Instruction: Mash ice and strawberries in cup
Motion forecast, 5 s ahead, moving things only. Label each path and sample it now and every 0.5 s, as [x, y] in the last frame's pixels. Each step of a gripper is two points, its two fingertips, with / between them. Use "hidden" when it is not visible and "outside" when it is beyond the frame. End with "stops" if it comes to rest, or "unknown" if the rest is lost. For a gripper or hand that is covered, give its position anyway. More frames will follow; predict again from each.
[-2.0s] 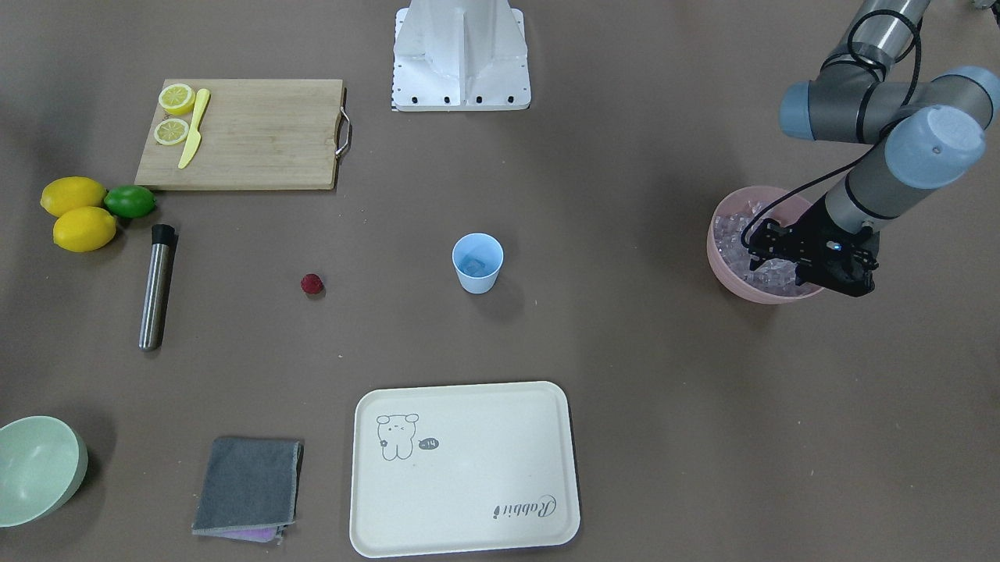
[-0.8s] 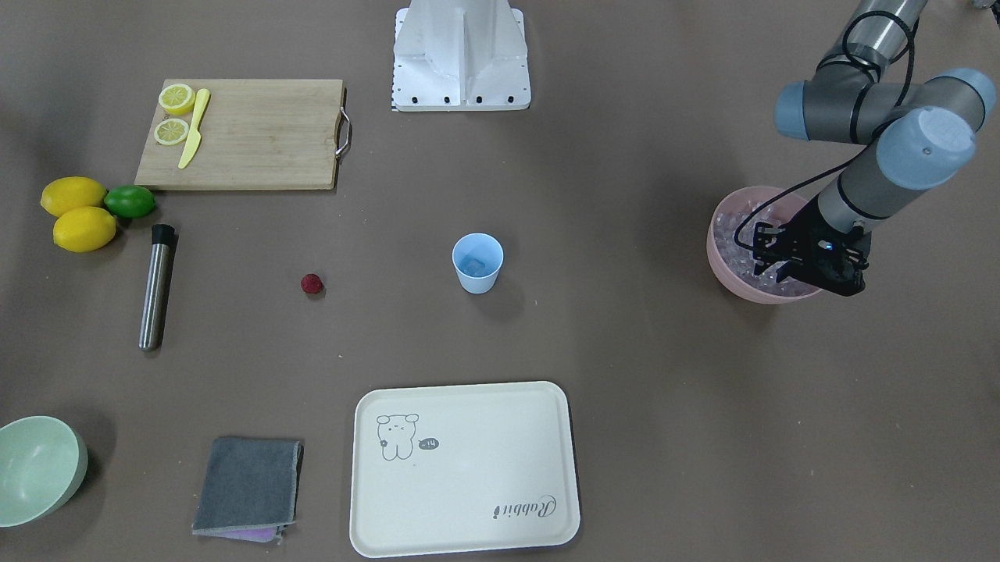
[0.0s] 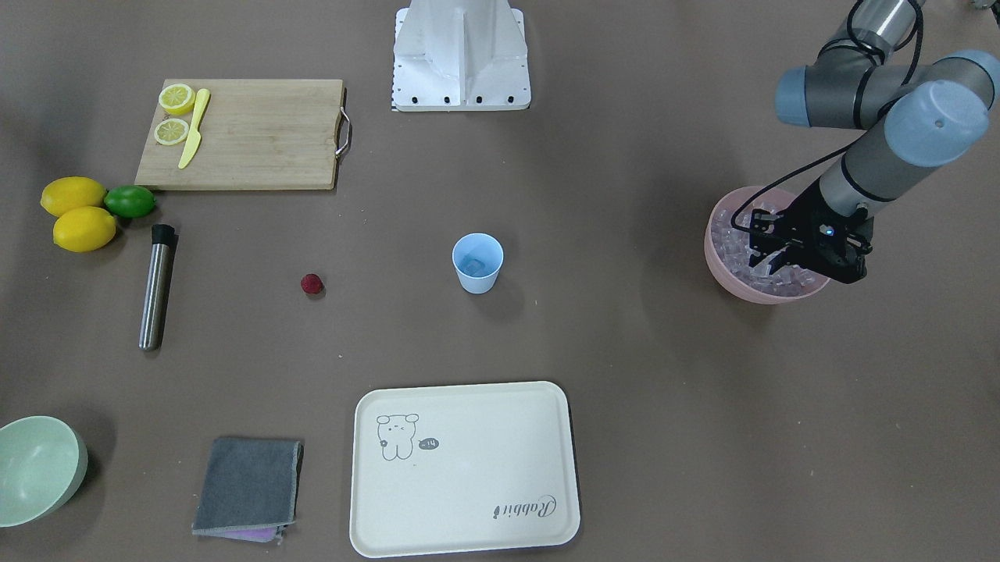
clear ice cube: [761, 269] [696, 259] [632, 251] [573, 247] [513, 242] [485, 249] [485, 265] stops
robot's left gripper: [767, 267]/[753, 261] [736, 258]/[721, 252] [620, 248]/[606, 244] [520, 245]/[506, 243] [497, 241]/[483, 240] [501, 238]/[472, 236] [546, 227]/[491, 221] [689, 208]/[625, 199] [893, 219]/[821, 206] outside outside
robot's right gripper: outside outside outside outside outside outside outside outside [120, 266]/[58, 266] [215, 267]/[156, 264] [260, 263]/[201, 260]

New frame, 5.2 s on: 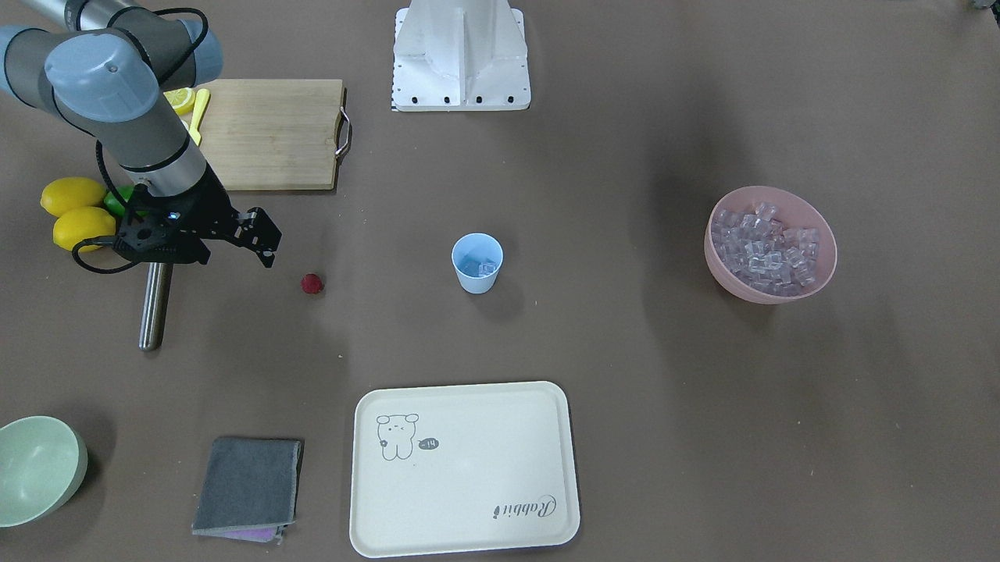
red strawberry: [312, 284] [312, 284] [312, 284] [312, 284] [312, 284] [316, 284] [339, 280] [382, 271] [426, 263] [458, 254] [482, 242]
robot's right gripper: [268, 263]/[209, 260] [294, 272]/[237, 268] [321, 291]/[266, 286] [331, 294]/[278, 289] [338, 288]/[289, 284] [337, 286]/[302, 283] [340, 280]/[323, 279] [390, 270]/[371, 270] [436, 261]/[417, 262] [478, 253]/[458, 255] [494, 242]/[475, 245]

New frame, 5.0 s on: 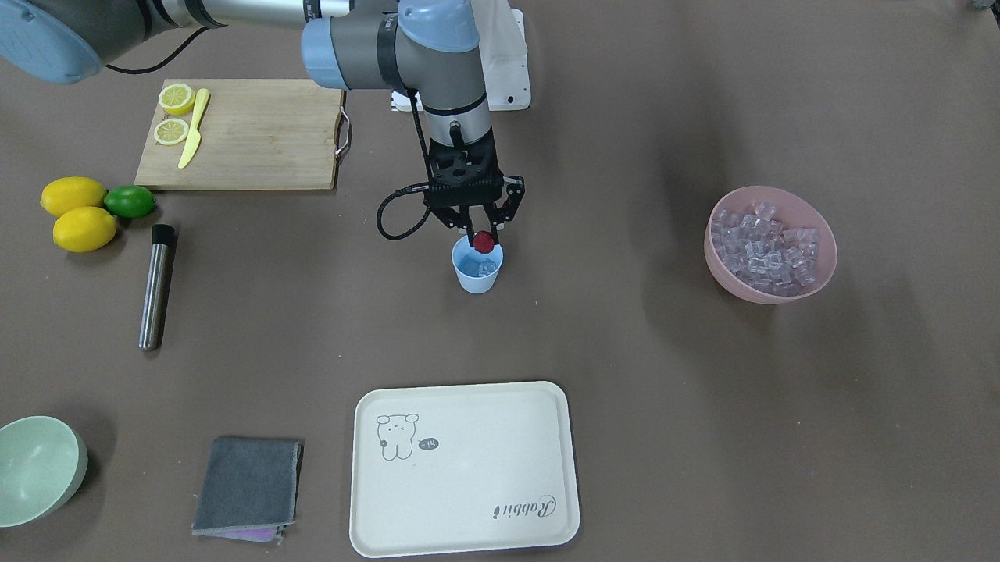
red strawberry: [483, 242] [478, 255] [473, 269] stops
robot's right gripper: [494, 242]/[475, 245] [501, 243]/[459, 248] [482, 238]/[422, 240] [412, 254]/[350, 254] [298, 263]/[229, 267] [217, 276]/[147, 278] [175, 300]/[108, 302] [162, 305]/[99, 304] [187, 302]/[132, 301] [185, 304]/[136, 305] [173, 317]/[127, 318]

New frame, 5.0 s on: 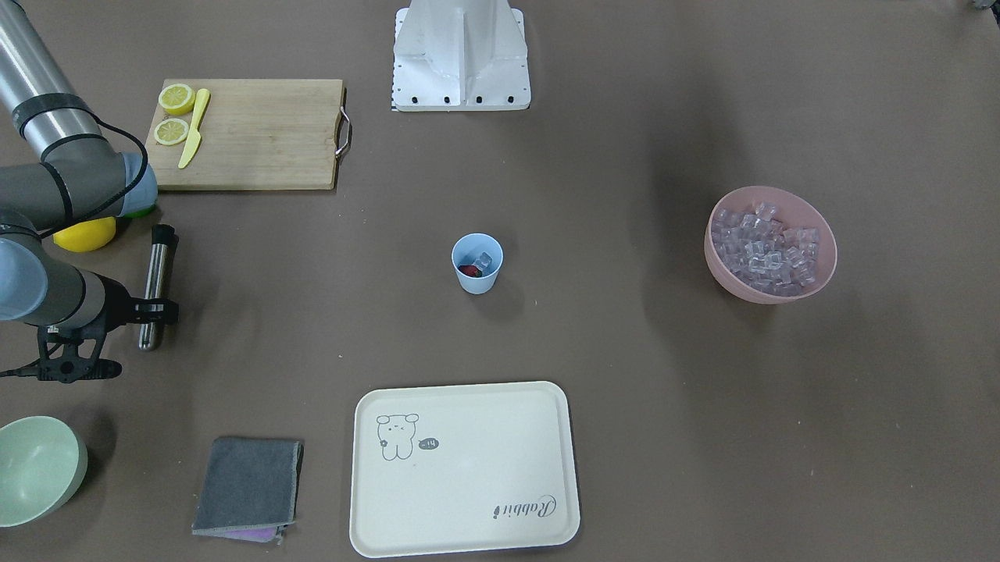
steel muddler with black tip: [156, 287] [156, 287] [157, 287] [171, 292] [204, 287] [238, 282] [272, 272] [306, 260] [391, 236] [470, 214] [483, 221]
robot's right gripper: [173, 317]/[127, 318] [171, 319]/[136, 320] [165, 320]/[148, 320] [179, 325]/[161, 327] [201, 323]/[182, 327] [255, 301]/[236, 309] [283, 282]/[264, 293] [332, 272]/[314, 285] [420, 241]/[406, 257] [503, 202]/[490, 218] [535, 200]/[524, 216]

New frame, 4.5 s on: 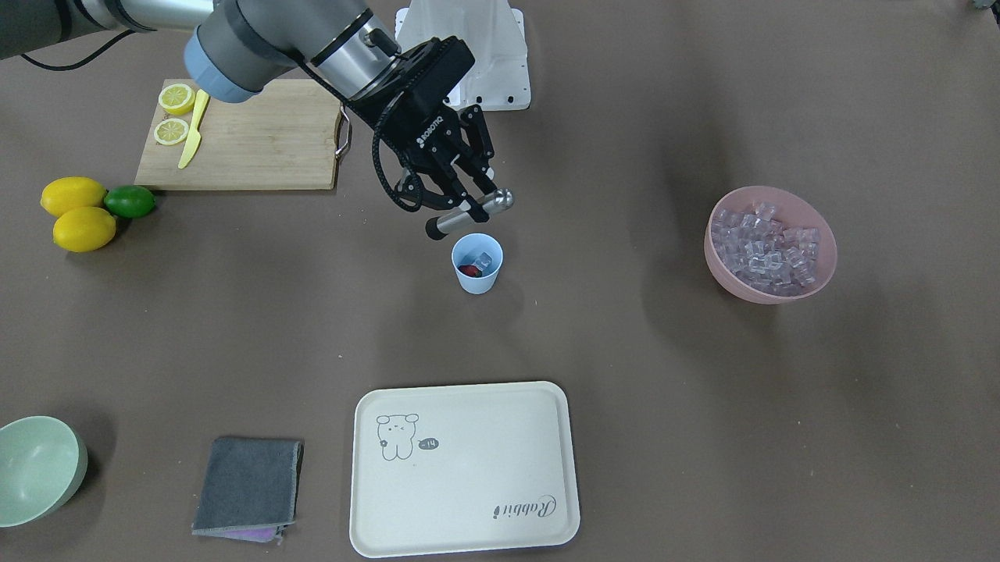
steel muddler with black tip: [469, 214] [482, 220] [495, 226] [497, 224] [499, 222] [501, 225] [495, 233] [482, 231] [459, 207] [436, 183] [363, 194]
robot's right gripper: [498, 204]/[486, 221] [535, 198]/[523, 214] [520, 209]/[509, 224] [511, 208]/[501, 222] [531, 201]/[521, 216] [536, 203]/[525, 218] [511, 223]/[501, 238] [516, 222]/[506, 238] [521, 201]/[507, 217] [466, 178]/[448, 194] [321, 180]/[302, 194]

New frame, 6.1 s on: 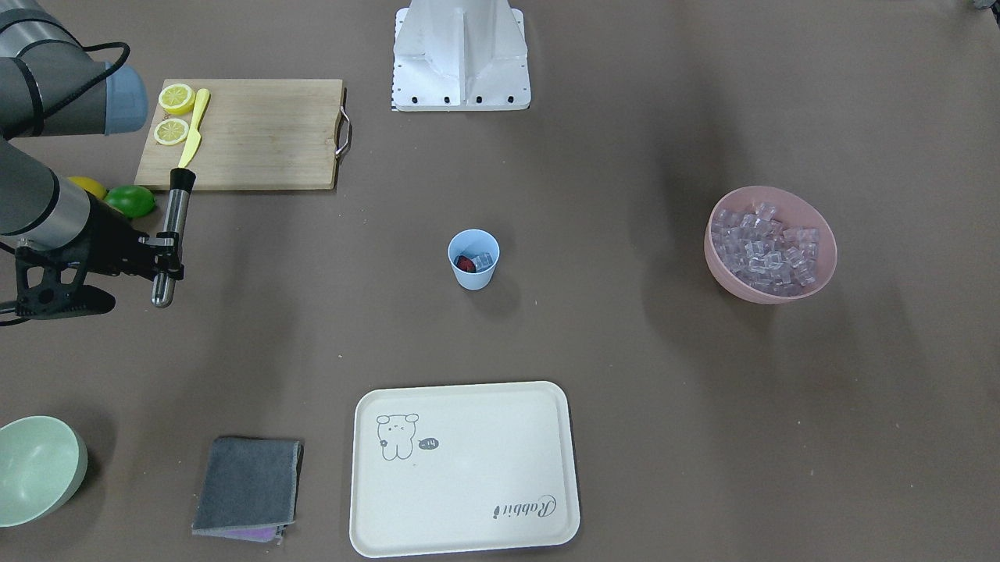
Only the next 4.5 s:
steel muddler with black tip: [172, 237] [160, 265] [154, 284] [160, 284] [166, 284] stops
robot's right gripper: [176, 283]/[157, 286] [160, 316]/[142, 318] [163, 318]/[146, 320] [171, 316]/[154, 318] [175, 315]/[158, 317] [179, 318]/[150, 321] [189, 318]/[131, 324] [154, 331]/[92, 337] [38, 324]/outside outside

